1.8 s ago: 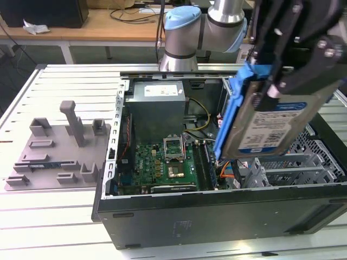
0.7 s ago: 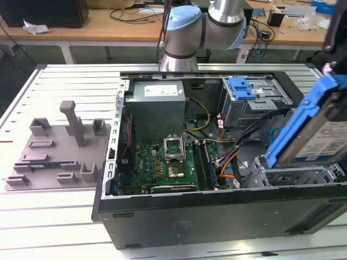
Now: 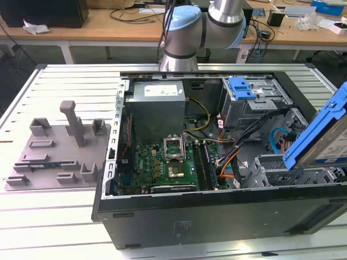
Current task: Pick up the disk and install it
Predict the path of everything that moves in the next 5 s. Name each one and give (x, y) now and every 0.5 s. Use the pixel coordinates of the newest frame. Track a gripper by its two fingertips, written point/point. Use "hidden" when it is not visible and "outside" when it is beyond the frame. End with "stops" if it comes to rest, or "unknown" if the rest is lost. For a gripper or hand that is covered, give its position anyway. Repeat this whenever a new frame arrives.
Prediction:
hard disk in blue caddy: (346, 129) (342, 118) (335, 112) (328, 107) (328, 107) (327, 107) (327, 107) (327, 108) (325, 109) (324, 110) (324, 111)
gripper: (344, 102)/outside (331, 91)/(344, 107) (327, 89)/(339, 104) (321, 85)/(333, 99) (320, 85)/(331, 99) (320, 85)/(331, 99) (320, 85)/(331, 99) (319, 86)/(330, 100) (318, 87)/(329, 101) (316, 88)/(327, 102) (315, 90)/(326, 104)

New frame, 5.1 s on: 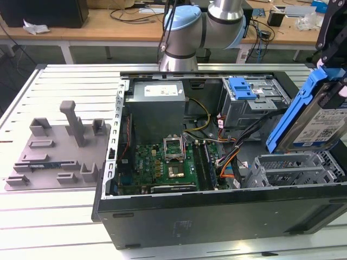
hard disk in blue caddy: (324, 112) (323, 114) (322, 117) (321, 118) (320, 120) (320, 121) (320, 122) (320, 123) (320, 124) stops
gripper: (315, 90)/(326, 104) (314, 93)/(324, 107) (312, 96)/(323, 110) (311, 98)/(321, 112) (310, 99)/(320, 113) (310, 99)/(320, 113) (311, 100)/(321, 114) (311, 102)/(321, 116) (310, 103)/(320, 118) (309, 104)/(319, 119) (309, 106)/(318, 120)

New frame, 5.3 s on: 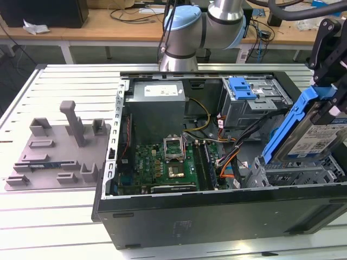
hard disk in blue caddy: (319, 128) (319, 129) (318, 130) (318, 131) (317, 132) (316, 133) (316, 134) (315, 135) (314, 136) (313, 138) (312, 140)
gripper: (308, 106)/(318, 121) (307, 108)/(317, 122) (306, 109)/(316, 123) (305, 110)/(315, 125) (305, 112)/(314, 126) (304, 112)/(313, 127) (304, 113)/(313, 127) (303, 114)/(312, 128) (303, 115)/(312, 129) (301, 117)/(310, 131) (300, 119)/(309, 133)

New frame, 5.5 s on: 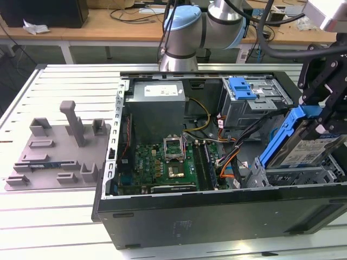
hard disk in blue caddy: (311, 142) (309, 145) (308, 147) (306, 149) (305, 152) (304, 153) (304, 154) (303, 154) (297, 162) (289, 170) (281, 178)
gripper: (298, 121)/(307, 135) (296, 125)/(304, 139) (294, 128)/(302, 142) (292, 131)/(300, 145) (291, 133)/(298, 147) (289, 135)/(297, 149) (289, 136)/(296, 150) (289, 136)/(296, 150) (287, 137)/(294, 151) (284, 132)/(297, 156) (284, 130)/(298, 157)

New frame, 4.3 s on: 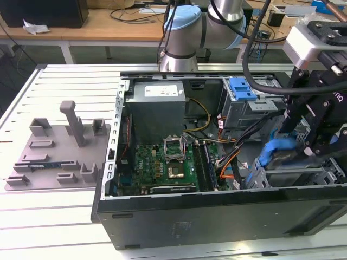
hard disk in blue caddy: (292, 167) (284, 175) (280, 179) stops
gripper: (285, 134)/(296, 154) (284, 130)/(298, 157) (284, 130)/(298, 157) (284, 130)/(298, 157) (284, 130)/(298, 157) (283, 129)/(298, 154) (283, 127)/(299, 151) (285, 126)/(302, 148) (289, 124)/(306, 146) (293, 123)/(311, 144) (297, 121)/(316, 141)

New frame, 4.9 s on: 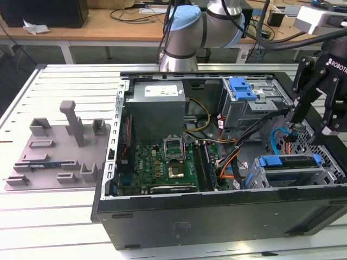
gripper: (296, 122)/(315, 142) (301, 119)/(319, 138) (306, 115)/(325, 131) (308, 110)/(320, 119) (307, 112)/(315, 119) (304, 114)/(310, 121) (306, 117)/(312, 123) (310, 118)/(317, 124) (310, 117)/(317, 122) (309, 117)/(315, 122) (306, 118)/(312, 123)

